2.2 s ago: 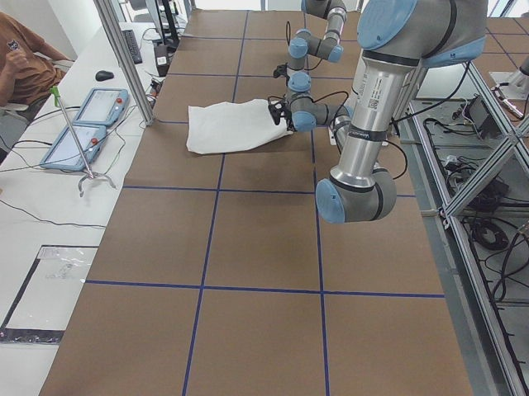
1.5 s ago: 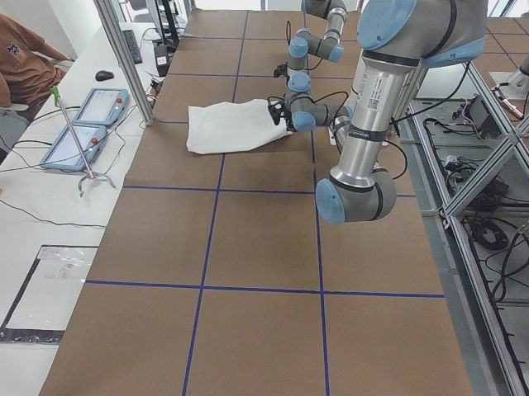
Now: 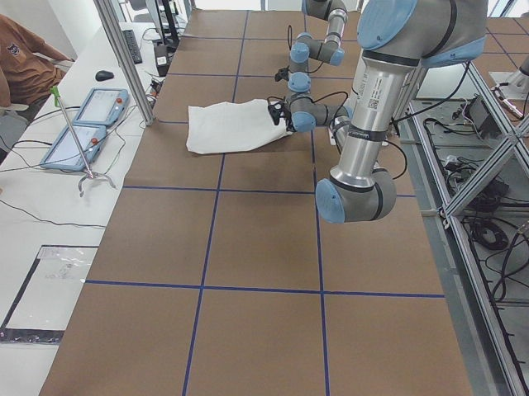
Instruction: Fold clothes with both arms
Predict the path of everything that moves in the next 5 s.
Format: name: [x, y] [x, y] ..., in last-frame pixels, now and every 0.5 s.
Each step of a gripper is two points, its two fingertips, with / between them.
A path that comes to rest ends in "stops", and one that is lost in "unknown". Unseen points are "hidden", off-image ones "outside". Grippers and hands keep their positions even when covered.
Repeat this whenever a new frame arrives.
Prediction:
white cloth: [235, 126] [235, 126] [235, 126] [236, 126] [237, 125] [239, 125] [242, 123] [246, 121] [251, 120] [255, 120] [259, 119]
robot's left gripper: [288, 130]/[287, 129] [288, 130]/[287, 129] [288, 130]/[287, 129] [288, 131]/[287, 130] [288, 131]/[287, 130] [287, 131]/[287, 130] [288, 128]/[288, 128] [293, 124]/[293, 123] [312, 117]/[311, 116] [311, 112]/[310, 111] [292, 109]/[291, 108]
robot's right gripper: [288, 112]/[296, 104] [288, 112]/[296, 105] [288, 113]/[296, 106] [288, 113]/[295, 106] [290, 112]/[294, 108] [292, 110]/[293, 110] [292, 106]/[293, 106] [298, 99]/[299, 99] [315, 89]/[316, 89] [308, 85]/[309, 85] [290, 82]/[290, 81]

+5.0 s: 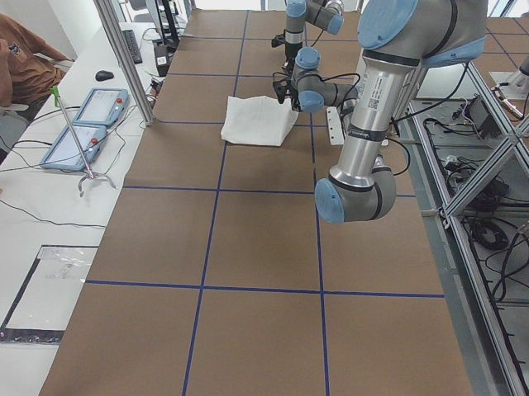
white cloth: [260, 119] [256, 119] [253, 120] [250, 121] stops
robot's left gripper: [292, 109]/[292, 108] [275, 107]/[274, 106] [257, 113]/[256, 112] [242, 120]/[242, 119] [238, 123]/[237, 122] [238, 122]/[237, 121] [230, 135]/[223, 120] [224, 146]/[216, 128] [204, 173]/[203, 153] [185, 215]/[193, 193] [190, 260]/[206, 237]
robot's right gripper: [290, 82]/[291, 82] [269, 80]/[270, 80] [252, 88]/[252, 88] [248, 91]/[249, 91] [247, 93]/[248, 93] [245, 94]/[248, 92] [235, 87]/[248, 82] [230, 78]/[241, 73] [223, 50]/[227, 41] [237, 24]/[236, 16] [252, 15]/[249, 8]

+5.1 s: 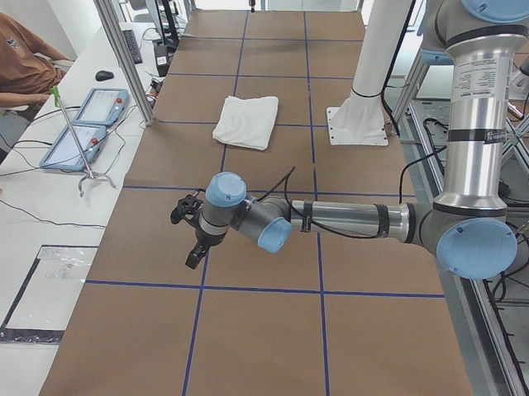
robot's left gripper: [194, 265]/[211, 242] [200, 282]/[216, 258] [211, 272]/[223, 247] [228, 282]/[239, 255] [232, 288]/[243, 261] [230, 287]/[242, 259] [231, 288]/[241, 260] [231, 289]/[236, 259] stops
robot's right gripper: [253, 13]/[251, 7] [260, 13]/[258, 8] [261, 11]/[260, 5] [260, 10]/[261, 4] [262, 7]/[264, 1] [265, 4]/outside stops

